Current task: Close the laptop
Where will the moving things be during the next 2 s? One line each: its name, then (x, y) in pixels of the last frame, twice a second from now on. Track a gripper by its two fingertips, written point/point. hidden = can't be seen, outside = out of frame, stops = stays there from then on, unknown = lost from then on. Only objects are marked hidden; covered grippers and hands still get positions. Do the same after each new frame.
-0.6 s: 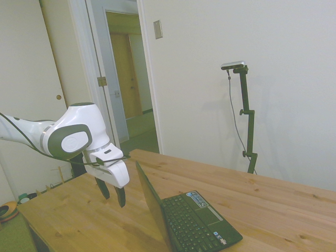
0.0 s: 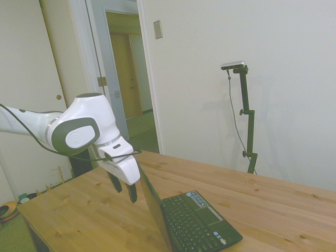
black laptop: (184, 217) (186, 217) (189, 217) (193, 216) (199, 216)
gripper: (133, 199)/(120, 190) (139, 193)/(126, 182) (151, 183)/(143, 171) (172, 176)/(168, 170) (190, 175)/(189, 175)

